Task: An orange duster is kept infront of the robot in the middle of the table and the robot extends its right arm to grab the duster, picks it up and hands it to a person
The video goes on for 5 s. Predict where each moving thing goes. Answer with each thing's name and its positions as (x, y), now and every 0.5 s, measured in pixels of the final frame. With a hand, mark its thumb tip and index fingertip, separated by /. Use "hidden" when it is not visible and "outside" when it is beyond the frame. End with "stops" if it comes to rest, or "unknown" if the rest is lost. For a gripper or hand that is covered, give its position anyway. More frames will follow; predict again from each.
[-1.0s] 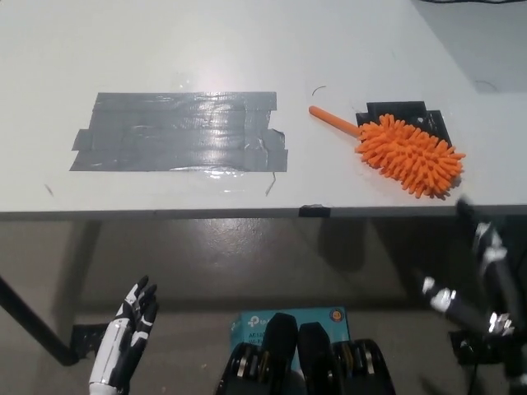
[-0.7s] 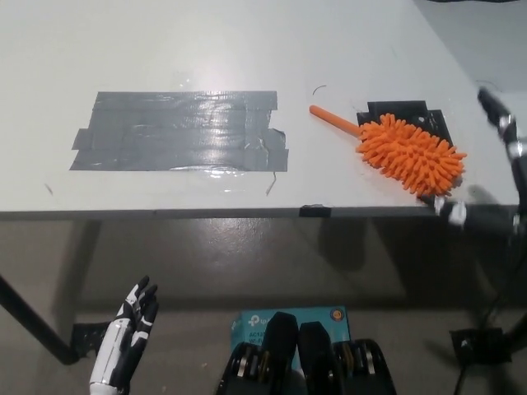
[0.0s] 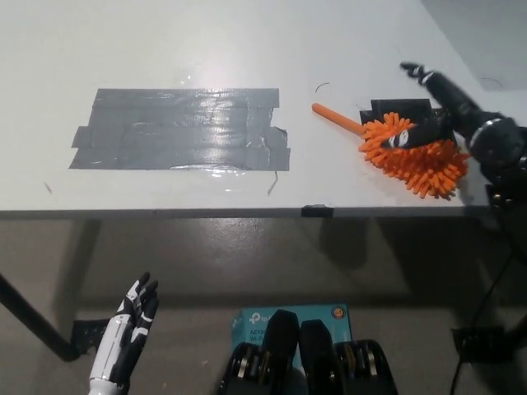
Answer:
orange duster: (403, 151) (403, 151) (403, 149) (406, 146) (413, 144) (417, 150) (393, 123) (375, 87) (353, 66) (338, 58) hidden
left robot hand: (156, 298)/(147, 273) (157, 295)/(149, 269) (157, 294)/(150, 267) (155, 285)/(150, 262) (152, 280)/(150, 258) (153, 281)/(151, 258) (154, 284)/(151, 258) (154, 284)/(148, 258) (155, 282)/(148, 257) (158, 279)/(149, 253) (162, 273)/(151, 246)
right robot hand: (383, 144)/(402, 65) (378, 174)/(402, 109) (385, 162)/(398, 109) (390, 150)/(399, 106) (395, 146)/(410, 106) (407, 136)/(431, 114) (393, 104)/(414, 100) (380, 64)/(396, 70) (364, 48)/(375, 53) (360, 65)/(355, 50) (391, 120)/(377, 80)
human hand: outside outside outside outside outside outside outside outside (330, 23)/(316, 16) (328, 12)/(310, 11) outside

